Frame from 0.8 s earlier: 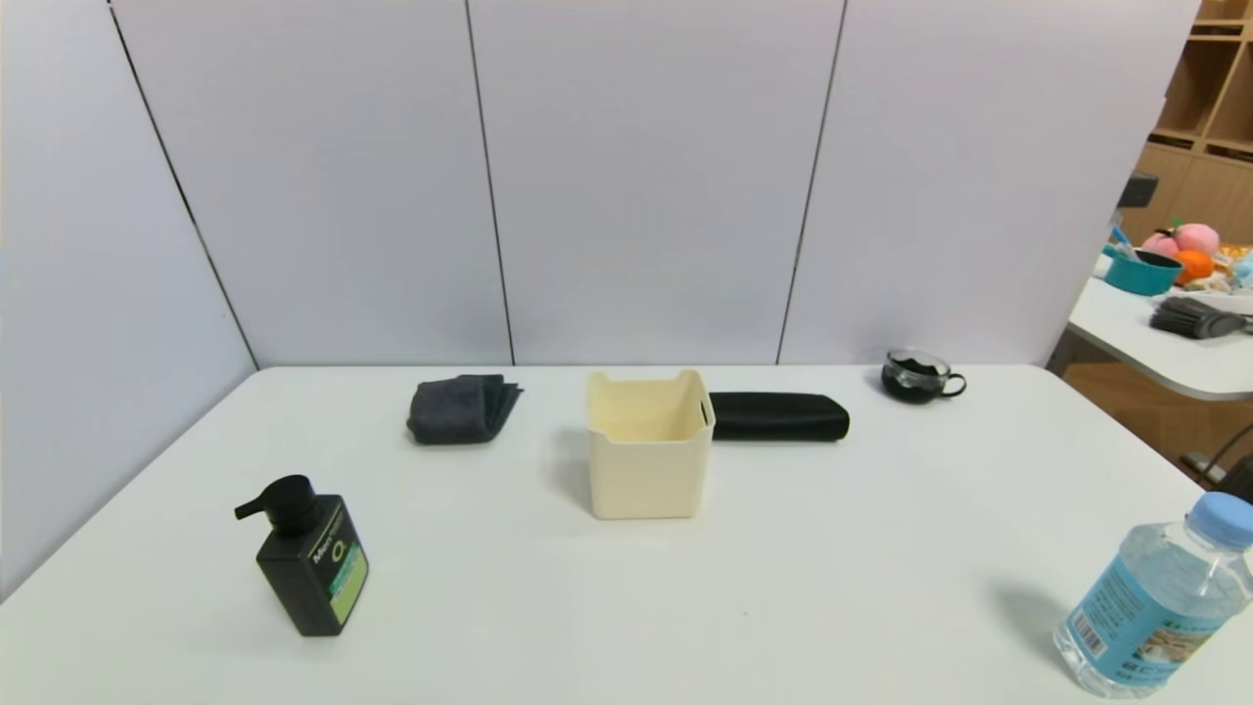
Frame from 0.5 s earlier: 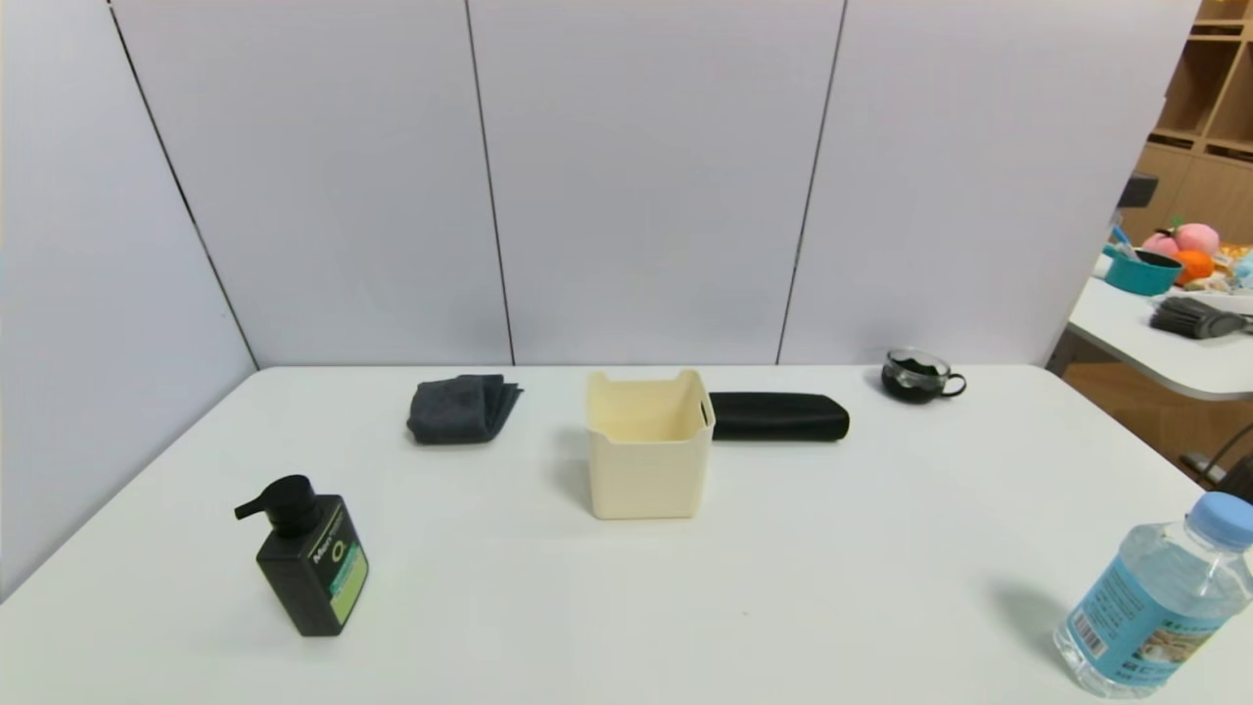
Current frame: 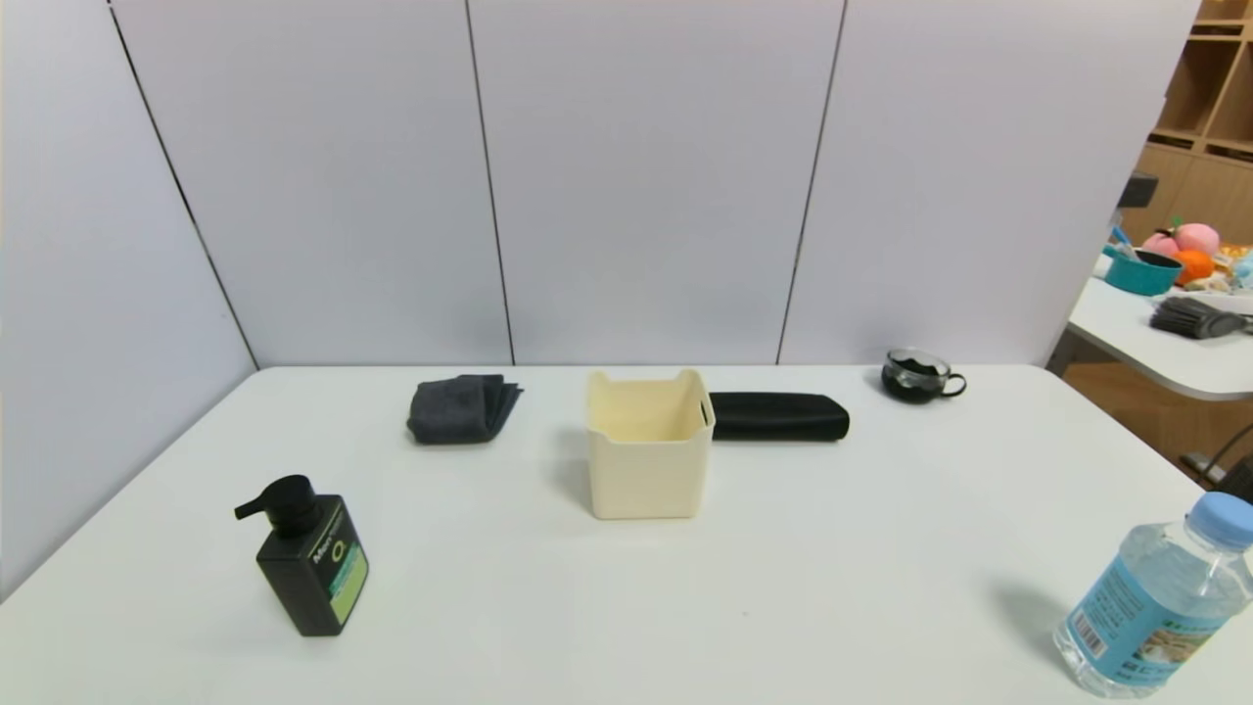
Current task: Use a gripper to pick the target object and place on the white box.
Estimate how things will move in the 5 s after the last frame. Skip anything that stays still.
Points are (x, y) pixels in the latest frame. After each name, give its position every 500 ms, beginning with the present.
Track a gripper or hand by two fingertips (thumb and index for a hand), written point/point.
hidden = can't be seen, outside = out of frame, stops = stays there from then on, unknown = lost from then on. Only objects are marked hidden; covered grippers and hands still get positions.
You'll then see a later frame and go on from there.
black pump bottle with green label: (307, 556) (307, 556) (307, 556) (307, 556) (307, 556) (307, 556) (307, 556) (298, 553) (293, 536) (409, 427) (568, 285)
robot's left gripper: outside outside (105, 545)/(222, 587) (232, 535)/(328, 565) (258, 539)/(350, 566) (263, 534)/(355, 558) (275, 526)/(366, 549) (283, 523)/(346, 536) (299, 525)/(332, 532) (368, 344)/(398, 354) (571, 207)/(596, 221)

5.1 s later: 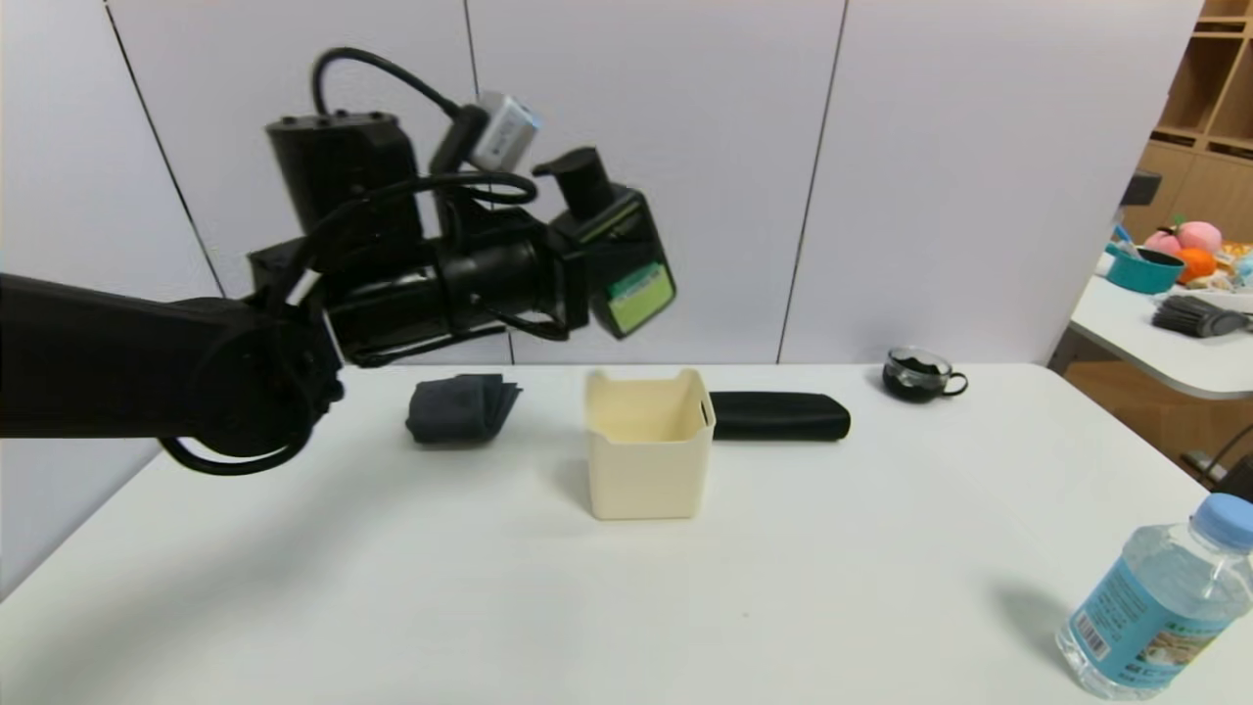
black pump bottle with green label: (611, 247) (653, 322) (641, 358) (649, 389) (654, 423) stops
human hand: outside outside outside outside outside (1241, 224)/(1225, 222) (1181, 239)/(1159, 234) outside outside outside outside
robot's left gripper: (636, 241)/(661, 254) (664, 305)/(690, 318) (654, 349)/(679, 361) (658, 370)/(682, 382) (648, 360)/(698, 386) (595, 237)/(674, 262) (348, 196)/(460, 219) (8, 258)/(170, 277) outside outside outside

